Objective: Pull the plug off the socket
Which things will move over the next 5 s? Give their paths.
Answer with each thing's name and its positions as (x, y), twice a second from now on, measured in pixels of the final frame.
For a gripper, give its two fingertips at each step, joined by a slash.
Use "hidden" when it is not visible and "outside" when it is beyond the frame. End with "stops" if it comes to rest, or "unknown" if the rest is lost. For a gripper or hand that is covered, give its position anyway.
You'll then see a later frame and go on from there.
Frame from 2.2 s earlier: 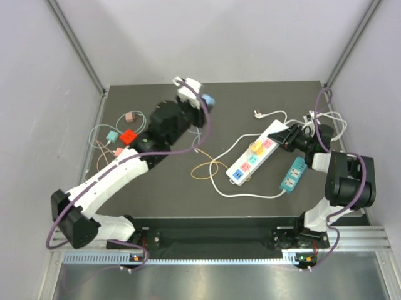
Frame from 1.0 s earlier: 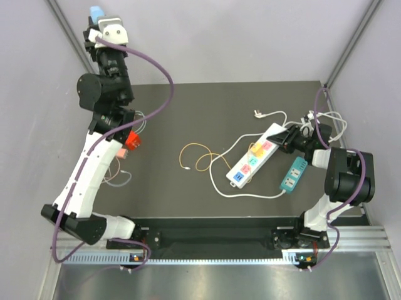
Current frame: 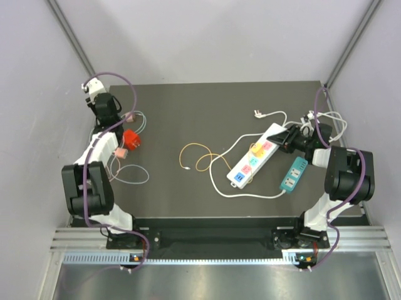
yellow charger plug: (257, 149) (257, 149) (257, 149) (258, 149) (258, 149) (258, 149) (258, 147) (259, 147) (260, 145) (259, 143) (257, 141)
robot's left gripper: (98, 108)/(104, 104) (109, 129)/(115, 126) (110, 125)/(126, 116) (151, 102)/(167, 99) (218, 146)/(231, 154) (236, 159)/(250, 168) (244, 154)/(257, 162) (253, 147)/(263, 152) (260, 145)/(264, 148) (258, 144)/(263, 148) (258, 139)/(262, 142)
robot's right gripper: (268, 138)/(270, 141) (269, 139)/(270, 142) (269, 139)/(270, 142) (269, 139)/(270, 141) (269, 138)/(271, 141) (269, 138)/(271, 140) (270, 136)/(271, 139) (270, 136)/(271, 138) (271, 135)/(272, 138) (271, 136)/(272, 138) (276, 135)/(277, 138)

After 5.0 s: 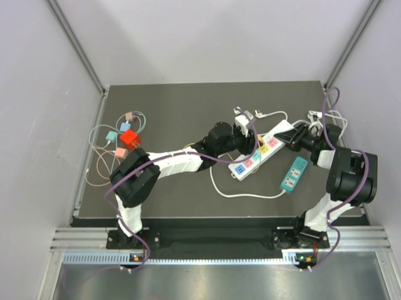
yellow charger plug: (258, 141) (252, 141) (238, 147) (202, 104) hidden hidden hidden hidden hidden (122, 134) hidden
white power strip with coloured sockets: (262, 150) (264, 146) (269, 142) (269, 147) (266, 151) (261, 154) stops
robot's left gripper: (257, 140)/(262, 143) (251, 140)/(255, 145) (236, 145)/(240, 150) (207, 108)/(213, 113) (127, 46)/(138, 46) (107, 44)/(116, 44) (108, 95)/(115, 93) (115, 131)/(120, 128) (110, 136)/(126, 127) (115, 124)/(133, 115) (138, 136)/(153, 131)
robot's right gripper: (275, 135)/(277, 138) (279, 133)/(280, 135) (285, 130)/(285, 132) (284, 137)/(285, 140) (283, 136)/(286, 142) (282, 134)/(287, 145) (282, 134)/(287, 145) (284, 134)/(288, 145) (284, 134)/(289, 145) (286, 129)/(292, 138) (291, 128)/(305, 129)

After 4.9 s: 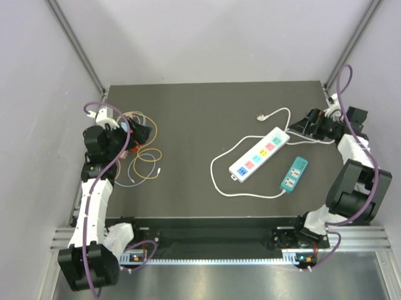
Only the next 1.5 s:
robot's left gripper: (134, 134)/(150, 128) (146, 142)/(162, 141) (138, 143)/(156, 143) (136, 144)/(155, 143)
robot's right gripper: (290, 127)/(302, 130) (299, 128)/(319, 124) (314, 124)/(341, 119) (319, 127)/(346, 127)

